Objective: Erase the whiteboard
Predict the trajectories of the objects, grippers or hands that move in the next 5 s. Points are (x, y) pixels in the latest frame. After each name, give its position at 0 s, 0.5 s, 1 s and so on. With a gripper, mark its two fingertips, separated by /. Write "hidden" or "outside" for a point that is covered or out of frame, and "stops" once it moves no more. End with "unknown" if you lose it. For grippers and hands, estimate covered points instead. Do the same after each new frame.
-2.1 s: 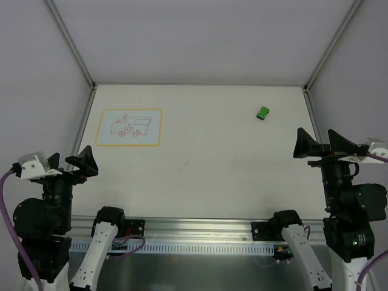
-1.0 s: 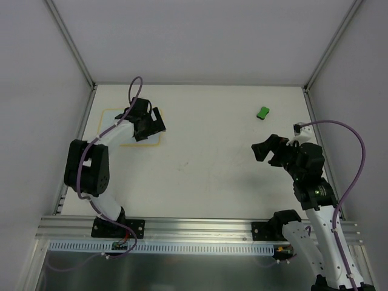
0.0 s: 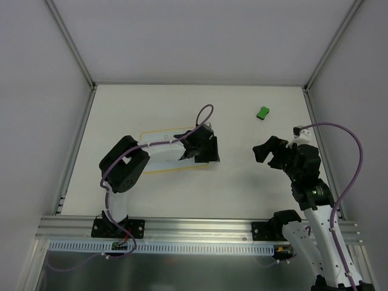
yellow-framed whiteboard: (173, 150) (185, 156) (185, 156) (185, 156) (185, 156) (185, 156) (185, 156) (185, 156) (191, 158) (219, 162) (223, 161)
green bone-shaped eraser: (263, 113) (263, 113) (263, 113) (263, 113) (263, 113) (263, 113) (243, 128) (213, 159) (217, 161) (233, 161) (205, 153)
robot's left gripper: (209, 161)/(219, 160) (218, 163)/(234, 165) (171, 137)/(189, 133) (161, 152)/(180, 149) (159, 156)/(178, 153) (158, 158)/(177, 155) (146, 146)/(164, 138) (148, 148)/(161, 143) (158, 152)/(165, 149) (184, 162)/(184, 162) (187, 162)/(187, 162)
robot's right gripper: (254, 148)/(272, 152) (256, 127)/(276, 135) (256, 112)/(272, 119) (258, 109)/(269, 116) (260, 108)/(267, 113) (262, 110)/(266, 113) (240, 125)/(246, 126) (209, 157)/(215, 156) (215, 160)/(221, 160) (229, 159)/(235, 159) (202, 151)/(207, 151)

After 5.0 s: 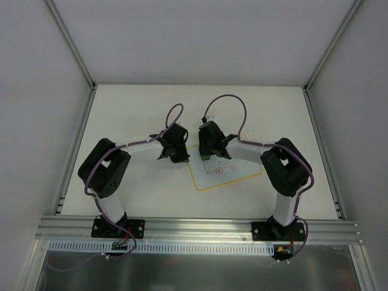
yellow-framed whiteboard: (223, 161) (226, 162) (225, 162) (218, 162) (213, 161) (213, 162) (211, 162) (211, 162) (209, 162) stops
green bone-shaped eraser: (205, 153) (230, 153) (204, 164) (230, 170) (198, 165) (218, 166) (201, 173) (225, 173) (192, 168) (203, 162) (211, 148)
robot's left gripper: (187, 162)/(187, 162) (189, 162)/(189, 162) (188, 160)/(188, 160) (182, 157)/(182, 157) (178, 155)/(178, 155) (177, 155)/(177, 155) (176, 155)/(176, 155) (175, 155)/(175, 155) (174, 155)/(174, 155) stops
robot's right gripper: (202, 151)/(208, 151) (227, 151)/(233, 151) (201, 161)/(206, 161) (228, 167)/(234, 168) (195, 163)/(201, 162) (216, 164)/(222, 164) (194, 171)/(200, 170) (226, 170)/(232, 170) (185, 166)/(191, 165) (224, 162)/(229, 163) (207, 146)/(212, 146)

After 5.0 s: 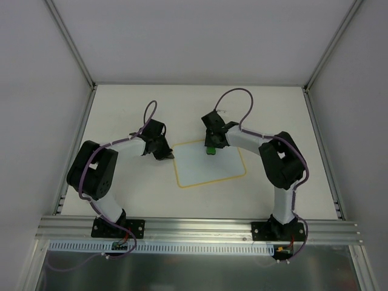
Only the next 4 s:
green bone-shaped eraser: (211, 148) (235, 145) (195, 155) (226, 153) (270, 147) stops
robot's left gripper: (172, 157)/(172, 157) (172, 158)/(172, 158) (171, 158)/(171, 158) (171, 158)/(171, 158) (170, 158)/(170, 158) (164, 160)/(171, 156) (147, 129)/(166, 124) (76, 120)/(105, 116) (59, 137)/(89, 133)
robot's right gripper: (209, 146)/(214, 146) (232, 143)/(237, 145) (192, 153)/(197, 153) (228, 150)/(234, 151) (268, 145)/(273, 147) (262, 142)/(276, 151) (290, 115)/(313, 124) (320, 128)/(352, 138) (316, 136)/(349, 142)

